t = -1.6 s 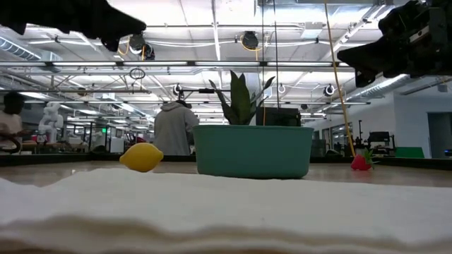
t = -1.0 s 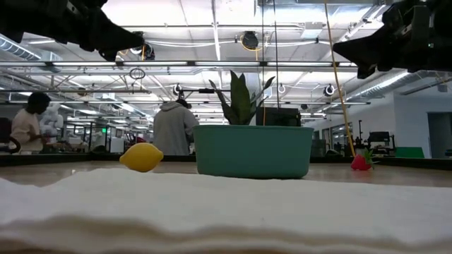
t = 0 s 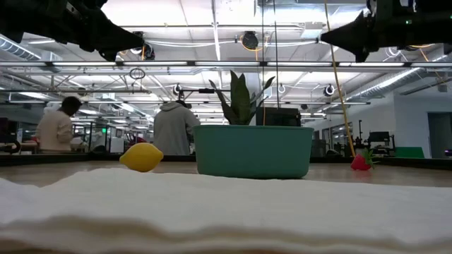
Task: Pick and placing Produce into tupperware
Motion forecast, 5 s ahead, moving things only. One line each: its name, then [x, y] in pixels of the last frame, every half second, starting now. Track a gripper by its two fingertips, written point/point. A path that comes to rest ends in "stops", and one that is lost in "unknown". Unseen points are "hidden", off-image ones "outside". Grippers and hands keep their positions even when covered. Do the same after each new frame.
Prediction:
robot's right gripper: [324, 45]/[324, 45] [316, 38]/[316, 38] [318, 33]/[318, 33] [321, 55]/[321, 55] [320, 66]/[320, 66] [335, 85]/[335, 85] [342, 103]/[342, 103] [352, 108]/[352, 108] [351, 108]/[352, 109] [350, 104]/[355, 110] [347, 118]/[354, 123]

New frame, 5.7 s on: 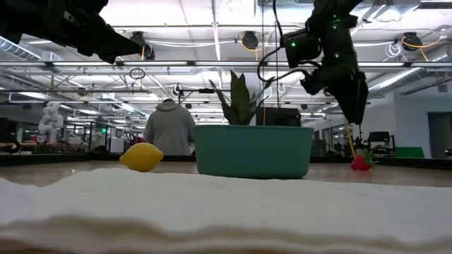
red strawberry: [362, 162] [362, 162] [362, 162] [362, 162] [363, 162] [364, 162] [348, 142] [333, 119] [332, 112] hidden hidden
robot's right gripper: [360, 132]/[366, 131] [369, 158]/[375, 157] [362, 173]/[371, 172] [359, 174]/[366, 173] [362, 174]/[366, 173] [365, 173]/[368, 173] [350, 151]/[352, 152] [333, 126]/[331, 128] [336, 123]/[330, 126] [318, 91]/[312, 96] [317, 30]/[311, 38]

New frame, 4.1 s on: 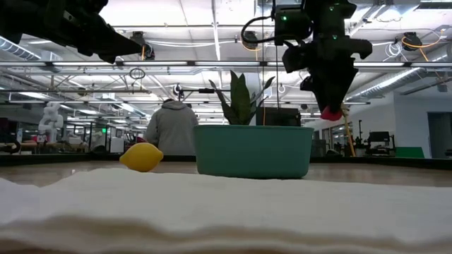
red strawberry: [333, 111] hidden hidden hidden hidden hidden [307, 5] [286, 24] [266, 43] [265, 73] [265, 103]
robot's right gripper: [337, 121]/[330, 125] [312, 79]/[307, 84] [320, 14]/[313, 24] outside outside outside outside/[297, 10] [281, 22]/[276, 32] [264, 47]/[260, 56] [261, 84]/[257, 91] [262, 111]/[259, 116]

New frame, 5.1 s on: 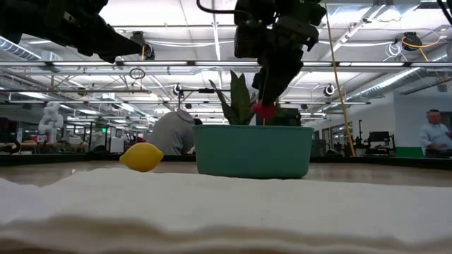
red strawberry: [265, 109] [263, 111] [261, 113] [261, 123] hidden hidden hidden hidden hidden hidden hidden
robot's right gripper: [266, 116]/[262, 121] [261, 113]/[257, 118] [258, 118]/[255, 123] [263, 134]/[260, 138] [270, 145]/[263, 147] [268, 156]/[262, 158] [270, 166]/[263, 167] [272, 178]/[265, 179] [276, 180]/[267, 181] [266, 160]/[257, 163] [264, 154]/[258, 155]

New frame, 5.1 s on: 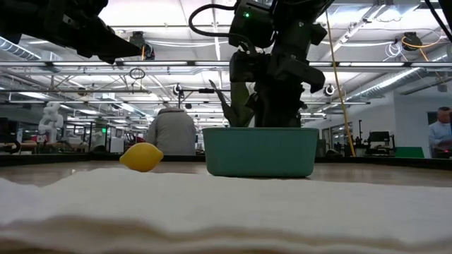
robot's right gripper: [263, 154]/[258, 155] [262, 155]/[261, 155] [264, 137]/[264, 137] [259, 78]/[259, 78] [265, 15]/[265, 15] outside outside outside outside outside [352, 12]/[352, 12]

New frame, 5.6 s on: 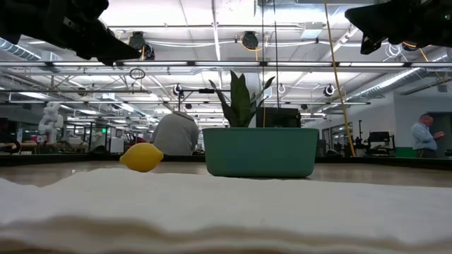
robot's left gripper: [141, 55]/[140, 54] [144, 54]/[143, 54] [149, 26]/[148, 25] [162, 17]/[161, 16] [188, 9]/[187, 8] [194, 25]/[194, 23] [179, 62]/[178, 61] [170, 94]/[169, 93] [171, 93]/[158, 86] [161, 113]/[144, 104] [155, 146]/[135, 140]
robot's right gripper: [349, 23]/[349, 23] [348, 26]/[348, 26] [345, 33]/[345, 33] [345, 33]/[345, 33] [345, 33]/[345, 33] [343, 38]/[343, 38] [342, 38]/[342, 38] [341, 38]/[341, 38] [341, 40]/[341, 40] [340, 42]/[340, 42] [339, 44]/[339, 44]

